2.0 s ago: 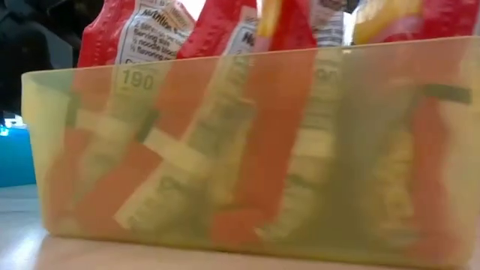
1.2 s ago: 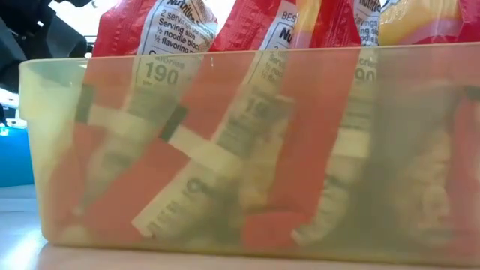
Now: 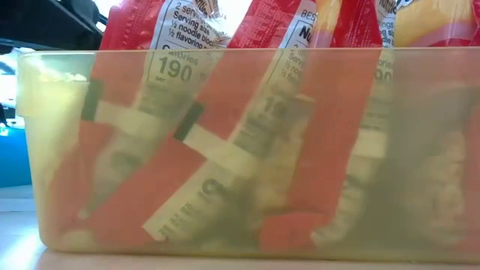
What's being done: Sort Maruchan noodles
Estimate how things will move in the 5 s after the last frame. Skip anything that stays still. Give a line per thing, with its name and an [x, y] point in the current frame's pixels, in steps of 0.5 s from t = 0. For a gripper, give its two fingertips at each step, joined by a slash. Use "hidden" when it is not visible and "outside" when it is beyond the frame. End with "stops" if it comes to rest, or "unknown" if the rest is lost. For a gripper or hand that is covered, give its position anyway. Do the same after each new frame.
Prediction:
blue ramen packet: hidden hidden hidden hidden hidden hidden hidden hidden [1, 69] [0, 88] [0, 106]
left gripper: [113, 49]/[127, 41] outside outside outside outside outside outside outside [0, 41]/[11, 34] [0, 55]/[15, 49] [3, 68]/[29, 64]

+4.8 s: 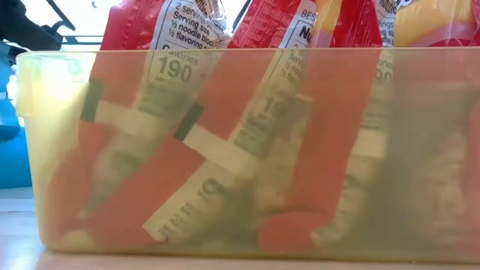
blue ramen packet: [0, 101] [0, 114] [2, 119] [4, 123] [0, 126] [0, 131] hidden hidden hidden hidden hidden
left gripper: [0, 64]/[26, 60] [7, 75]/[34, 71] [12, 79]/[40, 73] [15, 83]/[49, 75] [26, 86]/[75, 71] [45, 79]/[83, 67] [47, 79]/[83, 67] [49, 79]/[83, 67] [41, 79]/[75, 67] [45, 79]/[75, 67] [46, 76]/[76, 66]

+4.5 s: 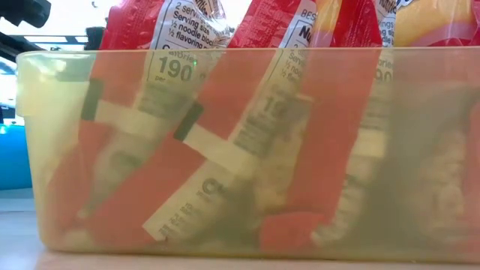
blue plastic bin: [34, 156] [33, 150] [32, 145] [31, 139] [33, 148] [34, 156] stops
left gripper: [45, 79]/[75, 67] [46, 76]/[76, 66] [48, 74]/[78, 65] [49, 71]/[79, 64] [53, 69]/[83, 64] [56, 67]/[86, 64] [49, 75]/[83, 71] [15, 54]/[26, 49] [81, 58]/[97, 51] [123, 70]/[145, 63] [136, 94]/[164, 86]

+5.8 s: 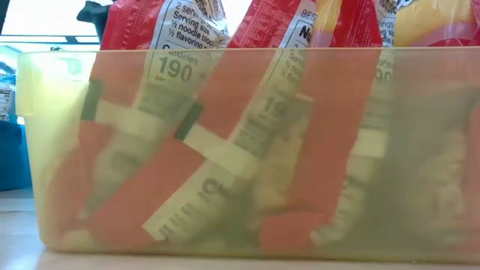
blue ramen packet: hidden hidden hidden [31, 49] [18, 69] [5, 89] hidden hidden hidden hidden hidden
left gripper: [154, 120]/[184, 113] [157, 120]/[176, 113] [135, 71]/[150, 67] [37, 34]/[53, 32] [22, 51]/[34, 47] [6, 68]/[15, 62] [0, 77]/[7, 67] [0, 80]/[7, 67] [0, 84]/[13, 73] [0, 104]/[16, 99] [0, 80]/[20, 76]

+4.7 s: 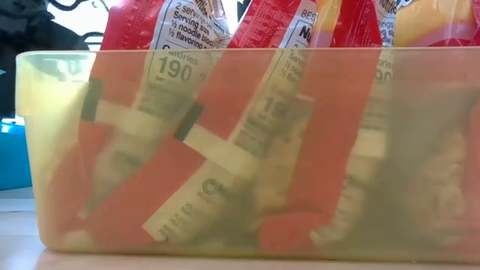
blue plastic bin: [34, 156] [34, 156] [34, 155] [35, 153] [37, 153] [37, 153] [37, 153] [38, 153] [43, 153] [58, 154] [84, 155]
blue ramen packet: hidden hidden hidden [9, 106] [19, 101] [19, 101] [17, 102] [16, 103] [24, 101] [31, 109] hidden
left gripper: [0, 116]/[15, 113] [0, 56]/[24, 51] [0, 61]/[9, 54] [0, 54]/[10, 47] [6, 35]/[41, 34] [41, 42]/[91, 51] [66, 66]/[100, 68] [84, 88]/[107, 85] [92, 97]/[114, 94] [99, 105]/[119, 101] [124, 118]/[140, 114]

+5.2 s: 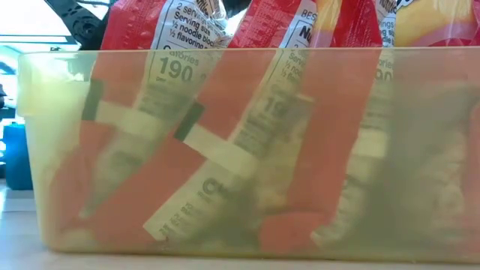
blue plastic bin: [97, 156] [131, 156] [115, 156] [100, 156] [103, 156] [135, 156] hidden hidden hidden hidden hidden
left gripper: [139, 124]/[154, 120] [161, 127]/[176, 124] [148, 126]/[163, 122] [135, 125]/[150, 121] [138, 125]/[153, 121] [165, 127]/[180, 124] [173, 127]/[187, 124] [180, 127]/[195, 124] [180, 115]/[201, 111] [181, 107]/[204, 103] [183, 100]/[206, 96]

